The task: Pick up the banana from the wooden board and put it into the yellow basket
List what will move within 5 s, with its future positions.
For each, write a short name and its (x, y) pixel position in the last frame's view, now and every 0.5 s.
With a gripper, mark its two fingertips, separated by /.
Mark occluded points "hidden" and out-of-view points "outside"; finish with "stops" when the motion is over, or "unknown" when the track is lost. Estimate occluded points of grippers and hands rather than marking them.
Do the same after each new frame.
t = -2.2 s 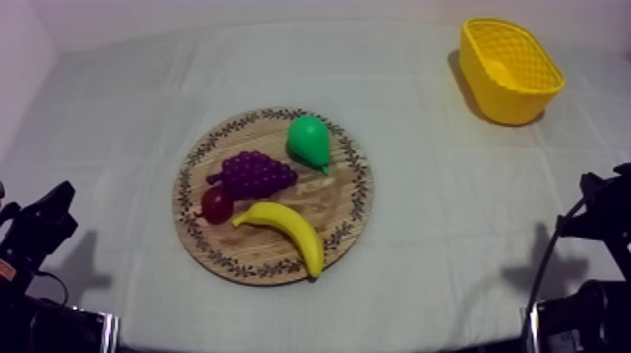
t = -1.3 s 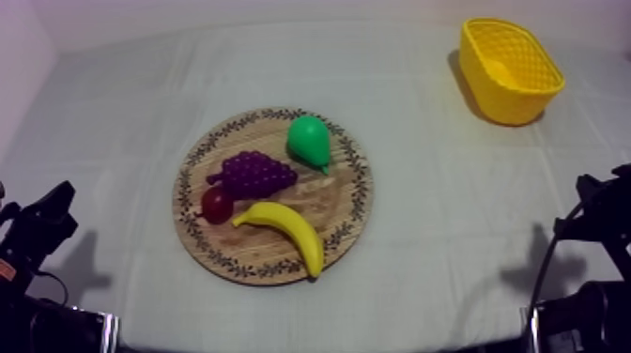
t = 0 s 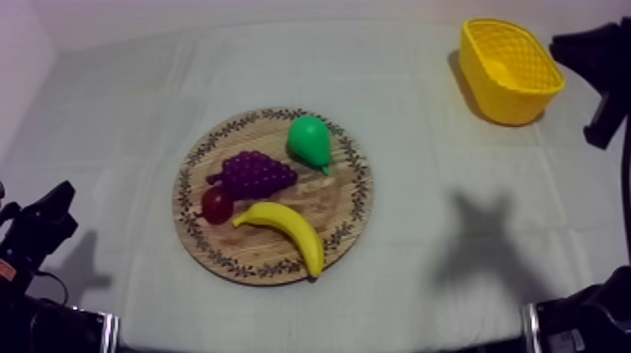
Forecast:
yellow banana: (289, 228) (289, 228) (289, 228) (289, 228) (289, 228) (289, 228) (289, 228) (289, 228) (291, 223) (302, 185) (347, 74)
robot's right gripper: (550, 47)/(550, 46) (449, 74)/(449, 73) (374, 179)/(374, 177) (329, 224)/(331, 219) (318, 265)/(341, 197) (311, 249)/(337, 181) (293, 271)/(319, 213) (275, 251)/(300, 197) (278, 242)/(293, 204) (293, 205)/(304, 181) (325, 77)/(339, 57)

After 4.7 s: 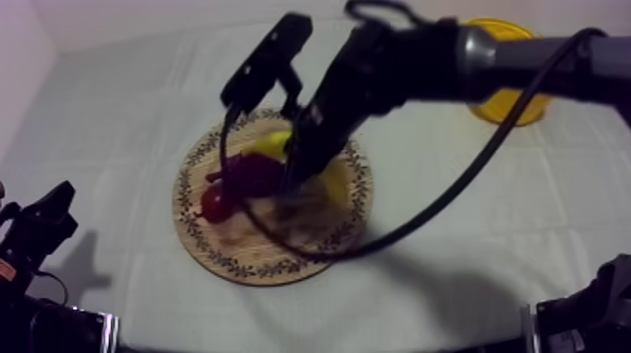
yellow banana: (310, 162) (373, 15) (475, 2) (517, 21) (520, 45) (515, 58) (509, 67) (505, 75) stops
robot's right gripper: (298, 167)/(311, 143) (361, 26)/(376, 9) outside (520, 16)/(535, 9) (512, 47)/(527, 40) (516, 41)/(535, 33) (542, 31)/(543, 30) (549, 52)/(550, 52) (568, 110)/(572, 110) (567, 187)/(568, 187) (572, 184)/(573, 184)

